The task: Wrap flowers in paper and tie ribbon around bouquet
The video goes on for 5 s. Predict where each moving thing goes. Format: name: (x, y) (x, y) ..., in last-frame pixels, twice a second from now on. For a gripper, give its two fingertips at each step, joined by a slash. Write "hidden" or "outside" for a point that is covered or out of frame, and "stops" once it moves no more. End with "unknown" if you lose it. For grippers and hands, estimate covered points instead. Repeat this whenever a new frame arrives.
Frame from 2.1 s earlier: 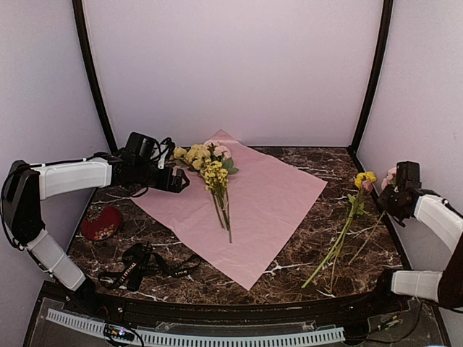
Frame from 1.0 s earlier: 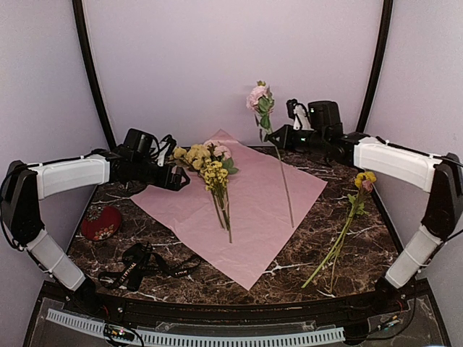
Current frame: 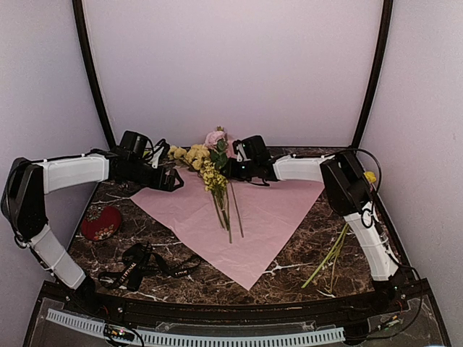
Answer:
slender pink rose stem: (348, 228) (348, 228) (348, 228) (348, 228) (348, 228) (348, 228) (349, 228) (358, 224) (369, 169) (332, 125) (296, 144)
robot's right gripper: (221, 172)/(226, 174) (230, 167)/(247, 169) (332, 179)/(348, 183) (350, 206)/(358, 208) (352, 211)/(357, 213) (357, 205)/(366, 208) (356, 212)/(359, 213) (365, 201)/(365, 201) (373, 154)/(373, 154) (336, 106)/(337, 106) (234, 142)/(234, 142)

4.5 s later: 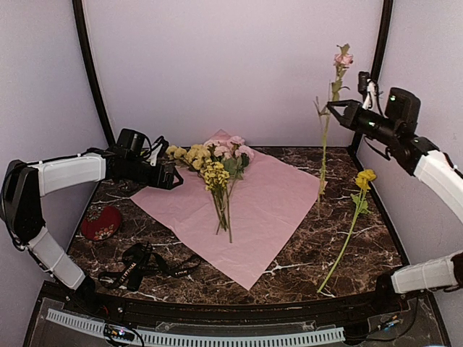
slender pink rose stem: (329, 122) (294, 146) (258, 170) (236, 184) stops
long-stemmed bright yellow flower: (352, 224) (352, 224) (352, 224) (352, 224) (352, 224) (353, 227) (304, 202) (253, 175) (229, 171) (226, 181) (226, 181)
robot's left gripper: (162, 179)/(183, 181) (162, 179)/(183, 181) (162, 179)/(183, 181) (162, 179)/(182, 181) (162, 180)/(182, 182) (162, 180)/(182, 182) (161, 180)/(182, 182) (161, 179)/(182, 181) (161, 179)/(182, 182) (160, 187)/(181, 190) (159, 200)/(181, 203)
robot's right gripper: (327, 106)/(327, 106) (232, 144)/(232, 144) (227, 166)/(237, 169) (295, 152)/(316, 153) (347, 208)/(365, 211) (356, 208)/(357, 208) (318, 143)/(319, 143) (226, 144)/(227, 144) (225, 156)/(234, 157) (242, 152)/(260, 152) (314, 181)/(336, 182)

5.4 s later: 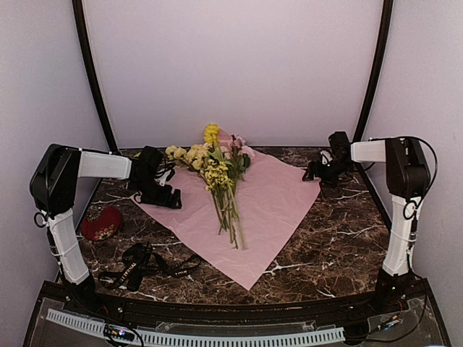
pink wrapping paper: (233, 204) (237, 207) (242, 210) (246, 212) (249, 214) (250, 215) (250, 215) (250, 214) (250, 210) (250, 204) (250, 202)
leafy pink peony stem: (234, 175) (241, 178) (248, 181) (254, 183) (257, 184) stops
slender pink rose stem: (234, 185) (239, 188) (244, 192) (248, 195) stops
long-stemmed bright yellow flower: (226, 181) (233, 184) (239, 187) (244, 190) (246, 191) stops
pale yellow rose spray: (202, 177) (209, 178) (215, 180) (221, 181) stops
small yellow blossom sprig: (218, 194) (225, 197) (231, 199) (236, 202) stops
pale pink flower stem: (223, 176) (230, 178) (237, 180) (243, 182) (245, 184) stops
robot's left gripper: (159, 203)/(181, 206) (160, 203)/(181, 206) (163, 203)/(185, 207) (175, 205)/(196, 212) (175, 196)/(197, 203) (206, 215)/(215, 242) (225, 265)/(218, 292) (238, 267)/(233, 281) (235, 268)/(235, 269) (237, 251)/(237, 251) (236, 246)/(236, 246)
robot's right gripper: (303, 180)/(318, 185) (296, 182)/(298, 183) (305, 178)/(305, 178) (325, 190)/(325, 190) (332, 181)/(343, 186) (324, 171)/(341, 173) (269, 239)/(282, 234) (258, 253)/(269, 248) (261, 252)/(272, 247) (262, 236)/(272, 227) (267, 260)/(277, 247)

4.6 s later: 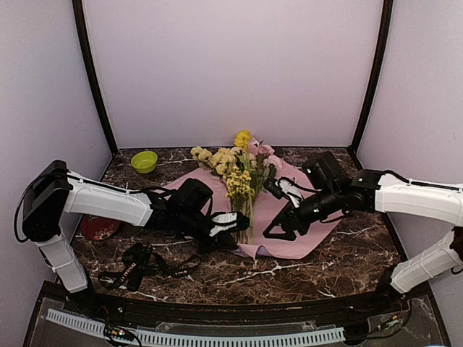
robot's left gripper: (236, 247)/(236, 248) (235, 246)/(235, 246) (235, 239)/(234, 255) (219, 241)/(221, 260) (225, 214)/(227, 222) (222, 256)/(223, 263) (218, 233)/(221, 251) (226, 246)/(229, 260) (229, 252)/(230, 252) stops
robot's right gripper: (265, 236)/(273, 224) (268, 262)/(277, 250) (273, 253)/(273, 253) (274, 250)/(274, 250) (275, 253)/(275, 253) (275, 252)/(275, 252) (276, 251)/(276, 251) (275, 249)/(275, 249) (278, 248)/(284, 245) (290, 249)/(290, 249) (295, 248)/(296, 248)

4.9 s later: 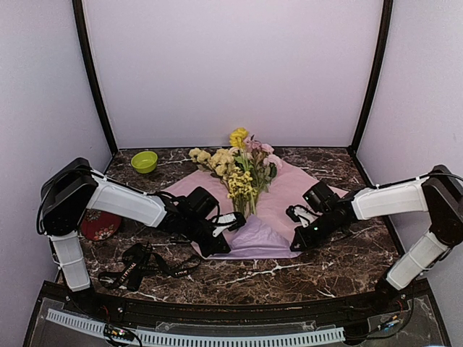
robot's left gripper: (228, 250)/(228, 250) (227, 250)/(228, 250) (228, 250)/(228, 251) (222, 247)/(226, 254) (226, 227)/(230, 235) (234, 246)/(236, 251) (225, 254)/(227, 258) (221, 256)/(224, 259) stops
robot's right gripper: (293, 248)/(293, 248) (287, 229)/(293, 227) (273, 251)/(274, 251) (275, 254)/(276, 254) (272, 254)/(273, 253) (272, 254)/(273, 253) (272, 253)/(273, 253) (301, 251)/(302, 251) (291, 228)/(292, 228) (250, 251)/(250, 251) (273, 252)/(273, 252)

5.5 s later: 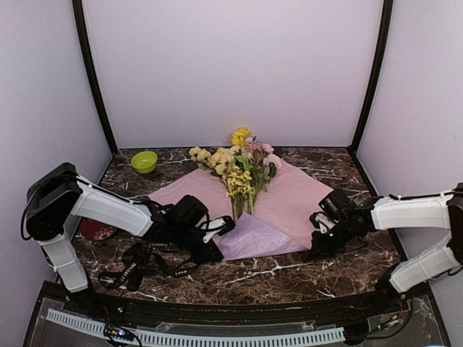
pink wrapping paper: (250, 202) (250, 202) (251, 202) (252, 202) (253, 202) (255, 202) (259, 201) (266, 200) (272, 200) (277, 201) (278, 202)
robot's left gripper: (218, 256)/(220, 259) (218, 256)/(220, 259) (219, 256)/(221, 258) (195, 234)/(206, 237) (179, 239)/(193, 233) (185, 232)/(194, 228) (189, 223)/(193, 222) (208, 213)/(209, 213) (224, 200)/(224, 200) (235, 200)/(235, 200) (241, 197)/(241, 197)
robot's right gripper: (310, 256)/(310, 256) (273, 219)/(273, 219) (245, 251)/(245, 251) (245, 251)/(245, 251) (245, 251)/(246, 251) (246, 251)/(246, 251) (246, 251)/(246, 251) (246, 251)/(246, 251) (244, 250)/(244, 250) (245, 238)/(245, 238) (267, 242)/(267, 242)

